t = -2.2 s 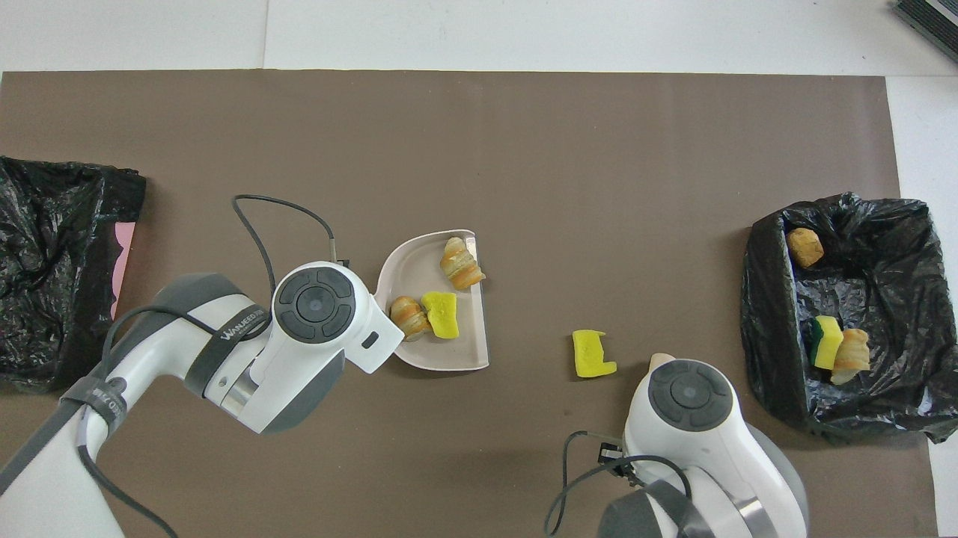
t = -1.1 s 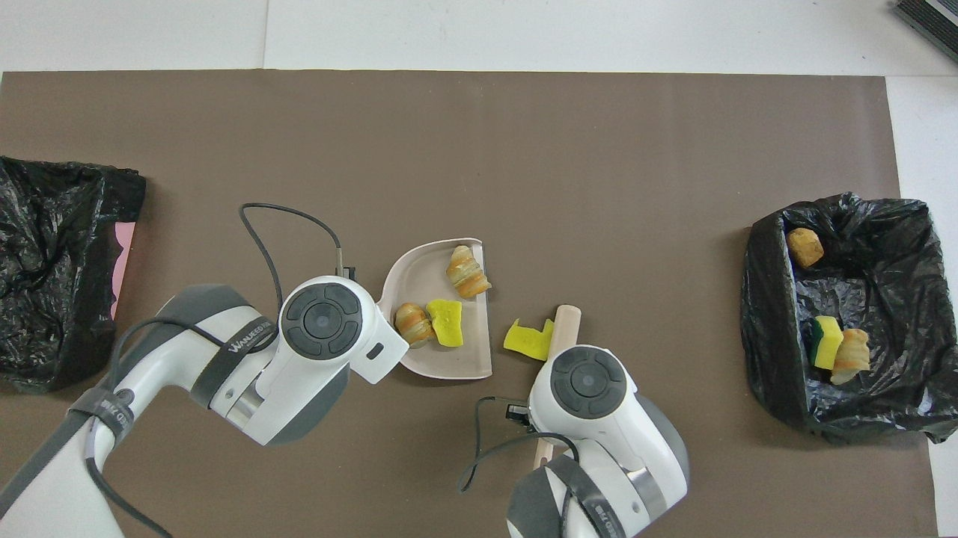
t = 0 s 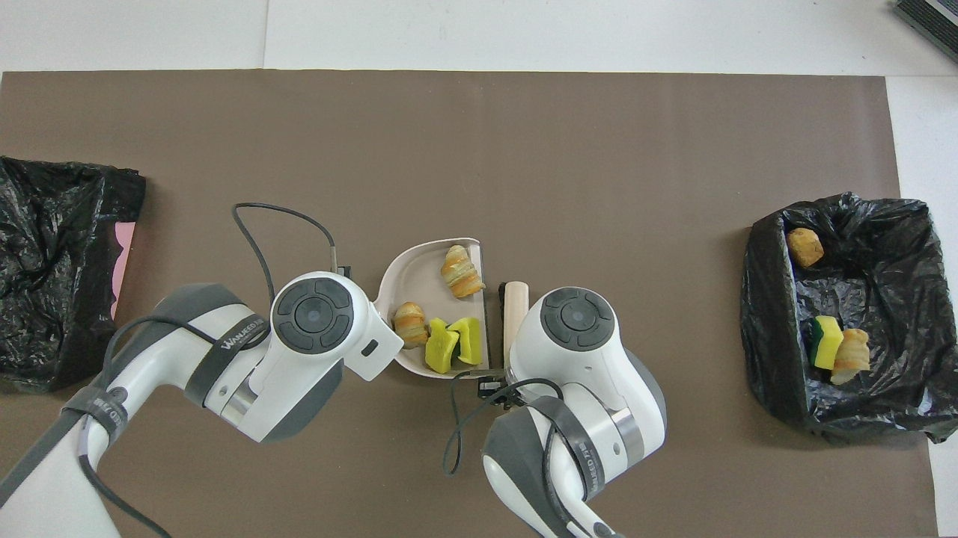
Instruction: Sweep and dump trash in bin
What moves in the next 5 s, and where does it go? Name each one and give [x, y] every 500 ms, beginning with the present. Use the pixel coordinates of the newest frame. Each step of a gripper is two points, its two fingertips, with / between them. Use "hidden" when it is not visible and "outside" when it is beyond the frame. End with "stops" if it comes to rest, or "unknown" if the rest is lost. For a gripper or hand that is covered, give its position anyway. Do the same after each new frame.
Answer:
beige dustpan: [425, 311] [400, 300] [302, 264] [146, 236] [31, 249] hidden hidden hidden hidden hidden [47, 226]
beige hand brush: [513, 375] [519, 377] [489, 407] [453, 449] stops
long striped croissant: [461, 271] [436, 261] [341, 221] [184, 187] [45, 202] hidden hidden hidden [1, 264] [0, 265] hidden
round striped croissant: [409, 323] [383, 315] [287, 282] [139, 263] hidden hidden hidden hidden hidden hidden hidden
yellow-green sponge piece: [440, 347] [415, 336] [319, 303] [177, 278] [44, 302] hidden hidden hidden [5, 333] stops
yellow-green sponge piece: [465, 338] [440, 328] [347, 293] [203, 258] [64, 273] hidden hidden hidden [6, 305] [7, 305] hidden
robot's left gripper: [347, 322]/[346, 303] [320, 310]/[319, 292] [210, 280]/[209, 260] [43, 273]/[37, 252] outside outside outside outside outside outside outside
robot's right gripper: [524, 404]/[509, 403] [534, 403]/[519, 404] [502, 438]/[486, 439] [464, 484]/[448, 485] [460, 480]/[445, 481] [480, 454]/[431, 454] [547, 381]/[481, 377] [637, 318]/[566, 318] [774, 268]/[702, 278] [873, 264]/[795, 270] [933, 266]/[852, 268]

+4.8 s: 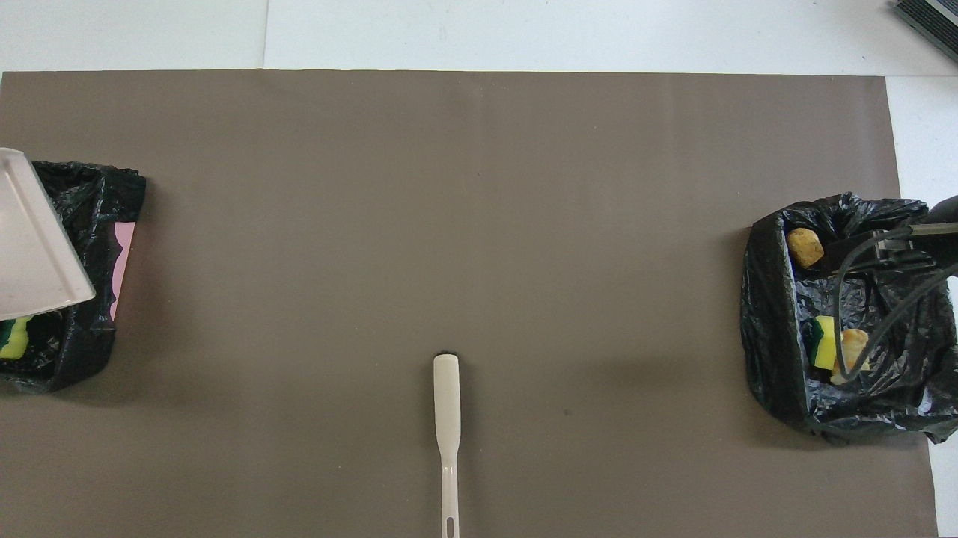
beige dustpan: [7, 250] [138, 195] [274, 191] [386, 214] [423, 206] [434, 210] stops
robot's left gripper: outside [70, 262]/[51, 247] [267, 271]/[247, 263] [389, 281]/[369, 280] [435, 269]/[417, 270] [448, 269]/[430, 269] [455, 266]/[419, 266] [386, 239]/[323, 232] [239, 222]/[158, 213] [119, 255]/[24, 244] [96, 269]/outside
robot's right gripper: [909, 264]/[831, 266] [938, 262]/[856, 266] [939, 262]/[856, 266] [935, 262]/[853, 266] [935, 262]/[853, 266] [932, 265]/[848, 263] [921, 265]/[838, 263] stops

